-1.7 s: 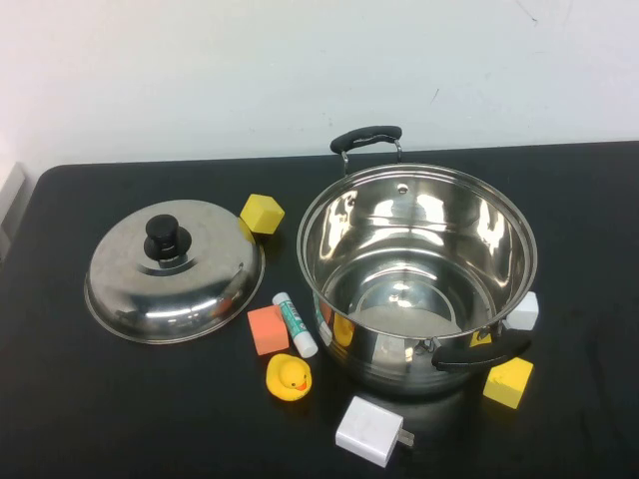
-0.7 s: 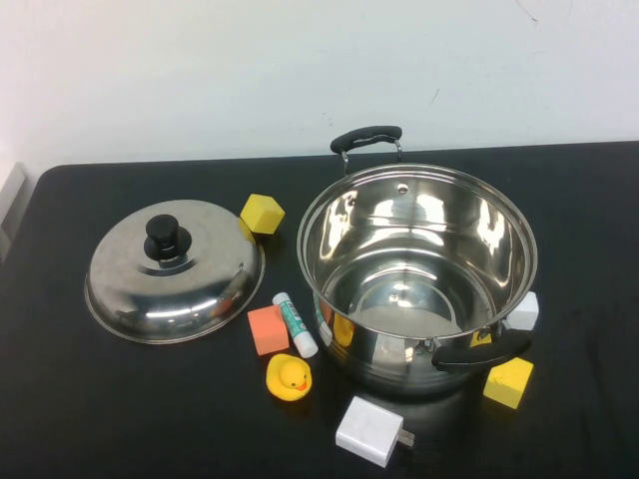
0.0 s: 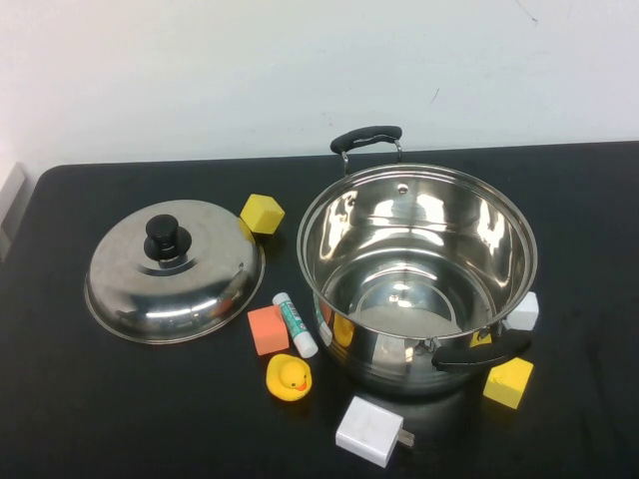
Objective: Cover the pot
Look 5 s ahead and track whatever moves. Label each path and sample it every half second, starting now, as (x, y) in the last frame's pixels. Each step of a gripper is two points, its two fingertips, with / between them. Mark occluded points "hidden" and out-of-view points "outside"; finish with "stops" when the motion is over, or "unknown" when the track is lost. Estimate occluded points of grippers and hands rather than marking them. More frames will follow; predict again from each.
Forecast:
steel lid with black knob: (175, 271) (175, 271) (175, 271) (175, 271) (175, 271) (164, 257) (150, 188) (286, 166) (408, 213) (422, 240) (429, 248)
yellow cube: (262, 215) (262, 215) (262, 215) (262, 215) (262, 215) (259, 216) (250, 224) hidden hidden hidden hidden
robot's left gripper: outside outside outside (27, 148)/(87, 145) (139, 202)/(184, 205) (154, 218)/(182, 219) (90, 75)/(127, 78) (344, 85)/(382, 96) (400, 129)/(436, 140) (423, 165)/(457, 181) (440, 162)/(474, 179)

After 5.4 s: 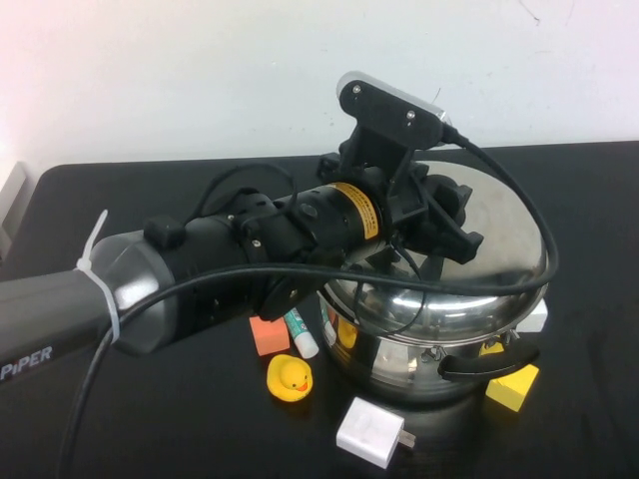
steel lid with black knob: (434, 251) (434, 251) (430, 247) (421, 239) (416, 242) (419, 245) (423, 244) stops
robot's left gripper: (437, 171)/(472, 184) (435, 174)/(470, 187) (439, 167)/(473, 182) (409, 155)/(443, 165) (413, 160)/(447, 170) (416, 162)/(450, 174) (418, 154)/(452, 168) (422, 165)/(455, 179) (427, 168)/(460, 180) (406, 157)/(457, 170) outside

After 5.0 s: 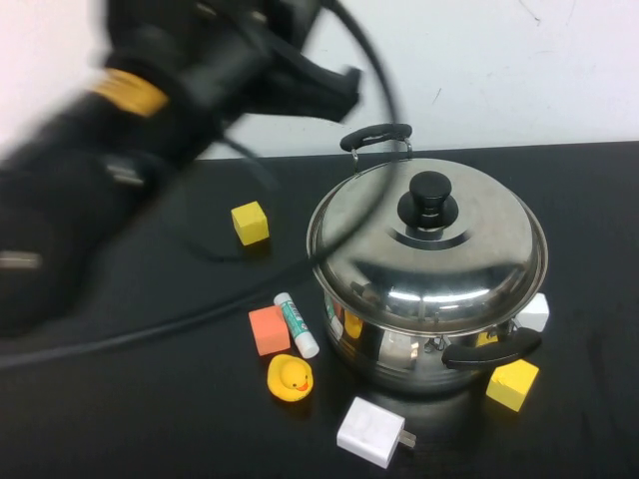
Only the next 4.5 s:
robot's left gripper: outside (82, 119)/(82, 119) (39, 289)/(39, 289) (41, 290)/(41, 290) outside outside outside outside stops

